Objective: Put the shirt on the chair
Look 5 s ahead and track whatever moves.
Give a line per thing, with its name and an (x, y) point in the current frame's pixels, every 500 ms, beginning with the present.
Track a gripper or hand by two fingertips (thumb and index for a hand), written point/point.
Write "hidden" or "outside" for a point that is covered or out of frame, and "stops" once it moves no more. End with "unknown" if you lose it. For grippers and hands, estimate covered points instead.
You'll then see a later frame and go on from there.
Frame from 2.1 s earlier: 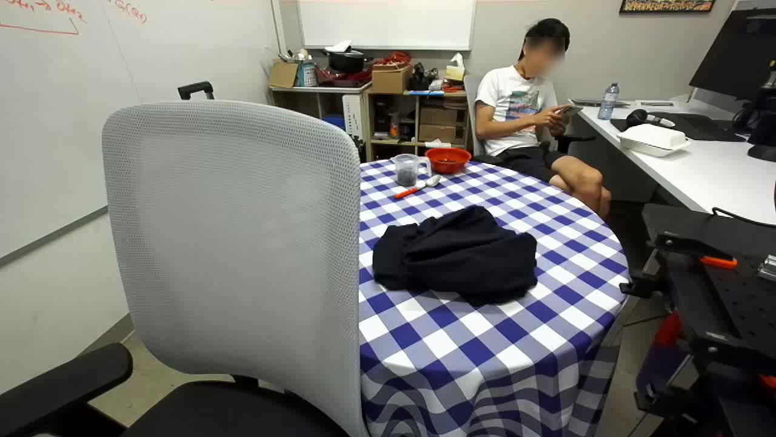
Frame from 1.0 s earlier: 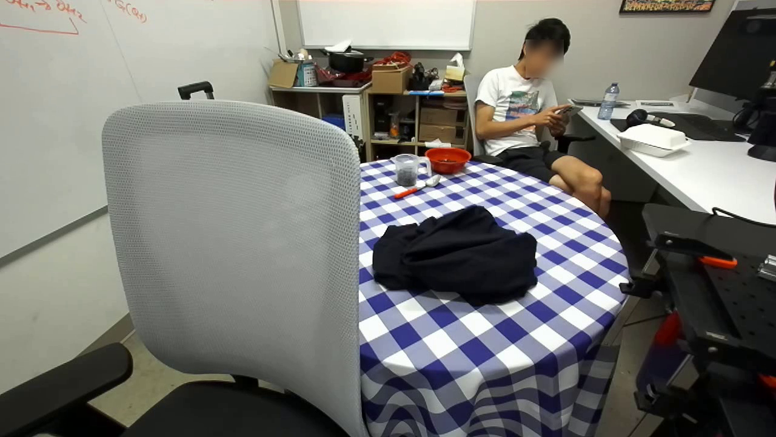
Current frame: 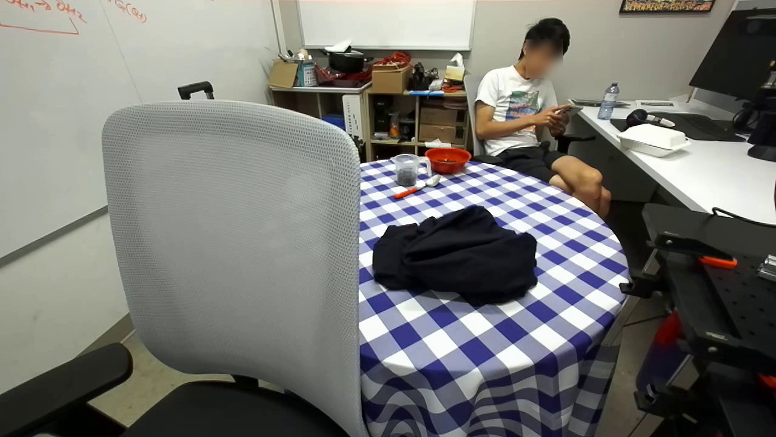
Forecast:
gripper: outside outside outside outside outside outside outside outside (576, 16)/(521, 19) (556, 54)/(507, 72) (503, 102)/(464, 117)

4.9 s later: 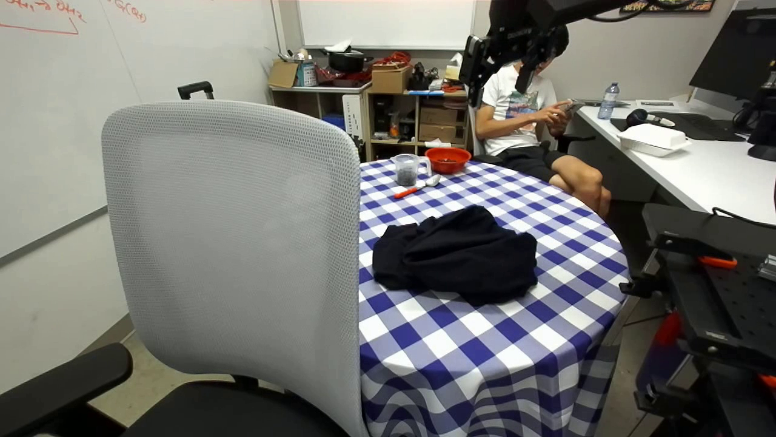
hand on the left: (561, 106)/(569, 112) (515, 90)/(521, 86) (561, 107)/(569, 112) (556, 107)/(565, 112) (555, 107)/(563, 112) (556, 107)/(564, 111) (560, 106)/(568, 111) stops
gripper: (516, 91)/(474, 106) (501, 106)/(463, 121) (503, 104)/(469, 124) (503, 113)/(484, 144) (479, 128)/(465, 159) (450, 152)/(442, 180) (440, 173)/(433, 200) (449, 188)/(449, 215) (458, 201)/(462, 228) (449, 213)/(451, 228) (438, 216)/(438, 217)

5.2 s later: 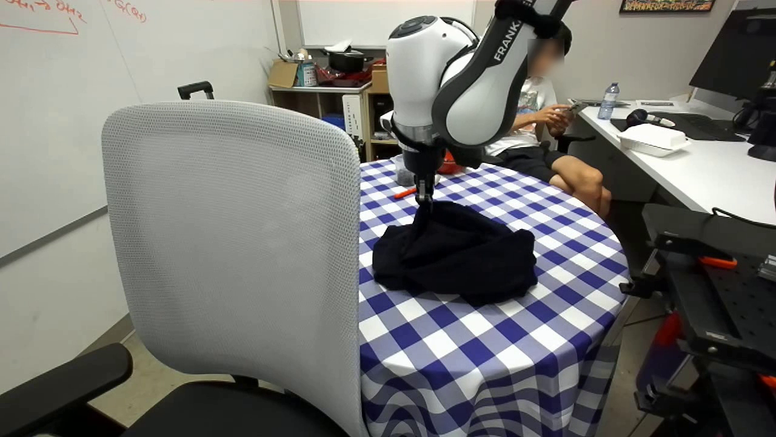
black shirt: (455, 252) (441, 243) (399, 211) (341, 161) (283, 111) (247, 105) (226, 129) (206, 152) (211, 158) stops
smartphone: (569, 109) (569, 109) (569, 109) (570, 110) (572, 110) (573, 112) (574, 114) (574, 117) (575, 123) (575, 132) (575, 139)
hand on the left: (563, 107)/(570, 113) (563, 107)/(570, 113) (561, 107)/(569, 114) (563, 107)/(570, 116) (565, 108)/(572, 118) (566, 110)/(573, 120) (567, 113)/(574, 121) (567, 117)/(574, 122) (563, 122)/(574, 124) (594, 115)/(606, 113) (654, 129)/(669, 133)
hand on the right: (567, 106)/(574, 113) (567, 106)/(574, 113) (567, 106)/(575, 113) (567, 108)/(575, 115) (567, 111)/(575, 117) (568, 113)/(575, 119) (569, 115)/(576, 120) (571, 117)/(577, 122) (574, 122)/(582, 126) (584, 127)/(590, 133) (590, 133)/(597, 140)
gripper: (427, 210)/(427, 212) (394, 173)/(392, 175) (354, 98)/(352, 99) (323, 28)/(320, 29) outside outside outside outside outside outside outside/(176, 7)

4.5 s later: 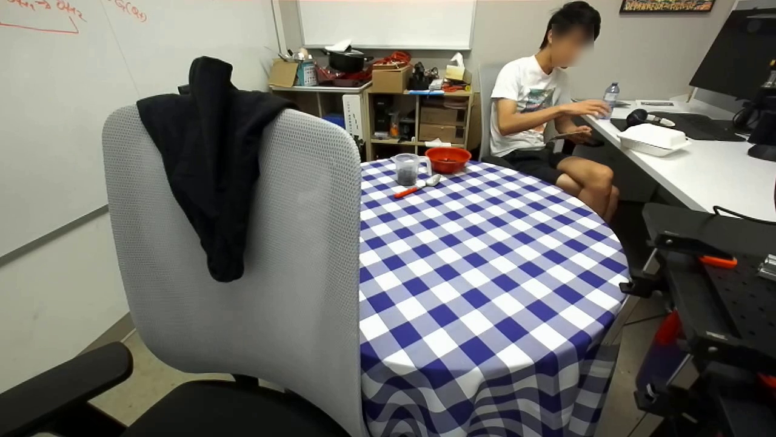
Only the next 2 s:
white takeout box: (654, 140) (654, 140) (665, 143) (677, 147) (689, 151)
hand on the left: (597, 114)/(609, 112) (658, 130)/(673, 134) (656, 132)/(670, 139) (649, 133)/(663, 142) (643, 135)/(655, 144)
hand on the right: (584, 127)/(590, 134) (590, 133)/(597, 140) (607, 130)/(610, 137) (626, 126)/(624, 134) (644, 121)/(638, 130)
gripper: outside outside/(185, 12) (303, 22)/(271, 45) (358, 48)/(331, 69) (423, 88)/(399, 103)

